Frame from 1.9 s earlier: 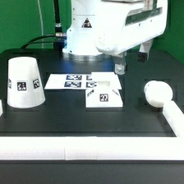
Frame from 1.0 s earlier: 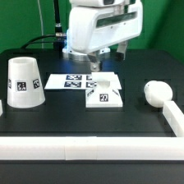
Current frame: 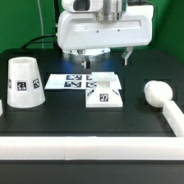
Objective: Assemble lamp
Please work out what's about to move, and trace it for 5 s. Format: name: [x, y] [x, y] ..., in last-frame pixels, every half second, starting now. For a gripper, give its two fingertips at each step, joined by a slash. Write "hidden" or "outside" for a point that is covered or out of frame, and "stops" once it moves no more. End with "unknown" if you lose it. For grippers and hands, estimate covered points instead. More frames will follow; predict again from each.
white square lamp base: [104, 92] [104, 92] [104, 92] [104, 92] [103, 92] [104, 94] [113, 104] [128, 117] [145, 125] [153, 127] [154, 127]
gripper: [89, 68]/[119, 66] [91, 70]/[121, 68] [87, 76]/[117, 74] [87, 82]/[117, 80] [91, 82]/[113, 80] [91, 82]/[113, 80] [100, 93]/[124, 91] [116, 108]/[144, 105] [135, 116]/[165, 113] [141, 116]/[171, 113] [137, 117]/[175, 113]

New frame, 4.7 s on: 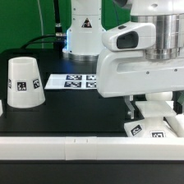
white light bulb: [158, 93] [158, 93] [158, 93] [158, 93] [158, 93] [158, 93] [157, 93] [154, 93] [154, 94] [154, 94] [155, 82]
gripper: [140, 117]/[173, 113] [131, 107]/[168, 103] [130, 81]/[164, 78] [143, 81]/[176, 78] [142, 82]/[174, 80] [143, 83]/[174, 81] [139, 84]/[170, 83] [142, 91]/[171, 89] [139, 99]/[168, 97] [141, 99]/[167, 98] [141, 93]/[165, 90]

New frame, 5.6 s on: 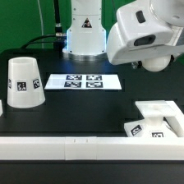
white light bulb: [155, 58] [151, 56] [150, 56] [152, 58] [155, 63] [160, 67] [163, 70] [163, 72] [163, 76] [164, 79] [163, 79]
gripper: [140, 66]/[166, 61] [137, 61]/[165, 55] [137, 61]/[166, 56] [138, 51]/[168, 49] [144, 63]/[173, 61] [148, 67]/[175, 65] [153, 70]/[182, 68] [152, 71]/[181, 69] [153, 74]/[180, 72] [153, 78]/[181, 76] [153, 77]/[180, 76]

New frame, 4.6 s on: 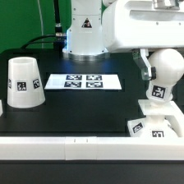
white light bulb: [164, 79] [162, 79] [160, 78] [159, 78] [159, 78] [163, 78] [164, 78] [164, 78] [163, 78] [162, 78] [160, 79]
gripper: [154, 78]/[181, 76] [153, 77]/[180, 76] [147, 74]/[180, 74] [150, 53]/[182, 54] [147, 62]/[180, 62] [148, 70]/[180, 64] [150, 73]/[181, 66] [150, 73]/[175, 67] [149, 72]/[177, 67] [145, 69]/[181, 69] [147, 68]/[179, 72]

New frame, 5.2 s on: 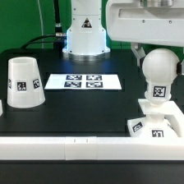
gripper: [148, 67]/[179, 72] [145, 68]/outside [143, 71]/outside [144, 73]/[179, 68] [155, 77]/[170, 68] [161, 77]/[162, 67] [169, 78]/[158, 68] [167, 77]/[157, 68] [160, 76]/[163, 69] [150, 76]/[170, 71] [145, 74]/[173, 72]

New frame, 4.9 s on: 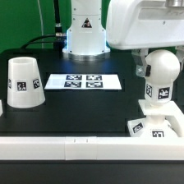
gripper: [147, 75]/[172, 71] [140, 73]/[175, 74] [140, 72]/[175, 76] [144, 70]/[175, 77] [139, 71]/[182, 75] [141, 74]/[182, 72] [144, 76]/[177, 71] [154, 77]/[169, 70] [165, 78]/[160, 69] [168, 79]/[152, 69] [166, 78]/[153, 70]

